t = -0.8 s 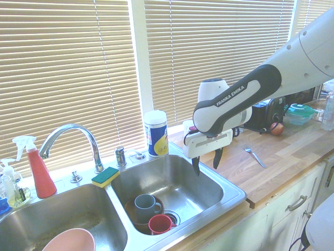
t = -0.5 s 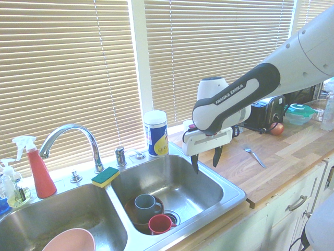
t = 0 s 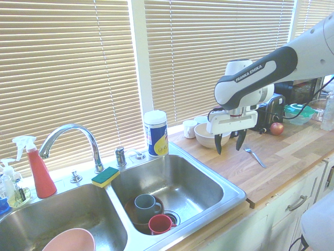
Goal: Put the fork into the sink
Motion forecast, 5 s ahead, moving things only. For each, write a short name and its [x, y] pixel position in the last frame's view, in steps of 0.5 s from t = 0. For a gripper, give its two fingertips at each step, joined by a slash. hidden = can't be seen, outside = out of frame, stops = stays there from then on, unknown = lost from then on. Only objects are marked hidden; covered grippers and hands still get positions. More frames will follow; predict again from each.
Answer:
silver fork: [255, 157] [255, 157] [255, 157] [255, 157] [255, 157] [253, 157] [252, 152] [227, 137] [187, 157] [175, 185] [176, 199]
robot gripper: [220, 154]/[237, 151] [249, 153]/[265, 150] [249, 156]/[265, 153] [246, 158]/[262, 156] [247, 158]/[259, 157] [250, 158]/[255, 157] [250, 153]/[253, 152] [225, 137]/[227, 136] [184, 157]/[187, 156] [173, 186]/[176, 185] [174, 201]/[177, 199]

